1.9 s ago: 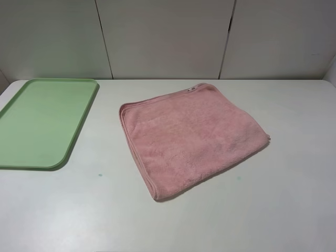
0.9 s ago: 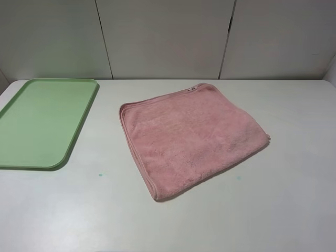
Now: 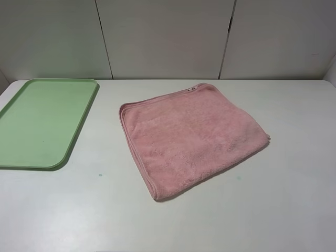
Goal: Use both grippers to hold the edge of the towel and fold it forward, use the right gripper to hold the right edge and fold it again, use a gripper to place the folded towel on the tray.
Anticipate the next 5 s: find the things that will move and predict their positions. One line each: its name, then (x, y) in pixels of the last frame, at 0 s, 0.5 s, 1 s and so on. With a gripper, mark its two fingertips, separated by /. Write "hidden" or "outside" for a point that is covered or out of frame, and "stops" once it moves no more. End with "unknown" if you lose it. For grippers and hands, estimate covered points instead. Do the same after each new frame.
left gripper: outside outside outside (55, 174)/(25, 143) (83, 186)/(60, 151) (118, 202)/(103, 162) (144, 213)/(130, 171) (151, 215)/(136, 173) (151, 215)/(137, 173) (146, 216)/(137, 173) (142, 217)/(137, 174)
right gripper: outside outside (306, 80)/(335, 109) (275, 101)/(317, 129) (264, 115)/(306, 143) (259, 128)/(297, 156) (254, 134)/(289, 162) (243, 133)/(275, 159) (237, 133)/(267, 159) (237, 134)/(267, 159) (236, 136)/(267, 161)

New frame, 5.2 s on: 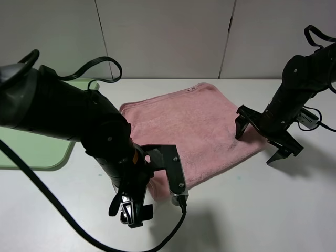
pink towel: (190, 136) (190, 136) (190, 136) (190, 136) (190, 136) (190, 136) (190, 137) (190, 137) (191, 139) (194, 140) (204, 148)
left gripper: (141, 218)/(138, 176) (142, 218)/(138, 176) (145, 215)/(143, 173) (157, 209)/(148, 170) (168, 207)/(152, 170) (173, 211)/(156, 175) (169, 207)/(159, 182) (165, 198)/(161, 190) (165, 193)/(163, 190) (168, 191)/(165, 188) (184, 198)/(181, 195)
right gripper: (236, 139)/(267, 163) (237, 140)/(267, 163) (237, 140)/(267, 163) (237, 139)/(268, 163) (237, 139)/(268, 162) (237, 138)/(268, 161) (242, 139)/(265, 156) (247, 141)/(256, 147) (252, 138)/(257, 140) (259, 133)/(264, 135) (269, 128)/(276, 130)

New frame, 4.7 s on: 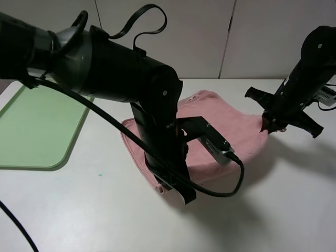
pink towel: (195, 141) (209, 152) (220, 158) (222, 157) (222, 156) (221, 154) (218, 153) (214, 152) (210, 153) (207, 152) (204, 152)
left gripper: (169, 190)/(166, 187) (193, 203)/(189, 200) (215, 200)/(211, 197) (215, 197)/(211, 194) (215, 196)/(211, 192) (216, 197)/(211, 193) (205, 183)/(200, 179) (190, 172)/(186, 169) (182, 167)/(177, 165) (175, 164)/(171, 161) (167, 163)/(162, 160)
right gripper: (261, 131)/(267, 134) (274, 127)/(282, 128) (291, 124)/(301, 124) (291, 119)/(302, 120) (290, 116)/(301, 116) (288, 109)/(299, 108) (281, 107)/(291, 107) (275, 108)/(284, 108) (271, 108)/(279, 108) (261, 105)/(269, 105) (241, 101)/(248, 100)

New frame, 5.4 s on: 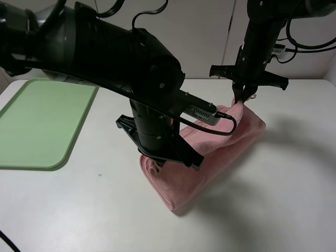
left gripper: (161, 166)/(157, 164) (162, 162)/(151, 156) (172, 155)/(141, 142) (179, 148)/(128, 128) (150, 130)/(89, 106) outside outside outside outside outside outside
right gripper: (236, 103)/(242, 102) (232, 103)/(242, 103) (231, 86)/(258, 89) (231, 70)/(276, 75) (247, 54)/(297, 55) (250, 77)/(299, 74) (253, 99)/(300, 92) (254, 102)/(301, 95) (253, 100)/(298, 91) (251, 97)/(289, 81) (235, 110)/(268, 94)

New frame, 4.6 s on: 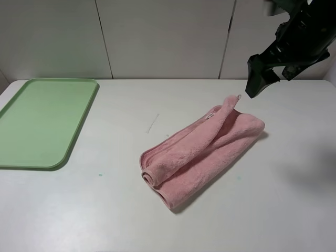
right gripper: (250, 97)/(288, 79) (233, 112)/(265, 96) (224, 140)/(252, 124) (213, 161)/(238, 141) (202, 165)/(227, 143) (193, 160)/(218, 138) (183, 152)/(209, 132) (174, 146)/(200, 126) (165, 140)/(191, 121) (166, 136)/(192, 117) (199, 120)/(222, 102)

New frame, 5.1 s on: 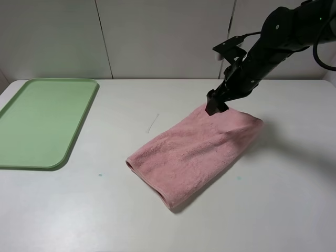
pink towel: (195, 151) (195, 151) (195, 151) (195, 151) (195, 150) (207, 142) (215, 134) (222, 125) (229, 117) (224, 121) (218, 124)
right gripper: (209, 114)/(231, 98) (222, 120)/(242, 103) (232, 130)/(249, 113) (232, 130)/(249, 114) (233, 129)/(239, 124) (243, 118)/(248, 113) (245, 110)/(250, 105) (244, 102)/(249, 97) (244, 94)/(249, 90) (232, 107)/(237, 102) (221, 113)/(226, 109)

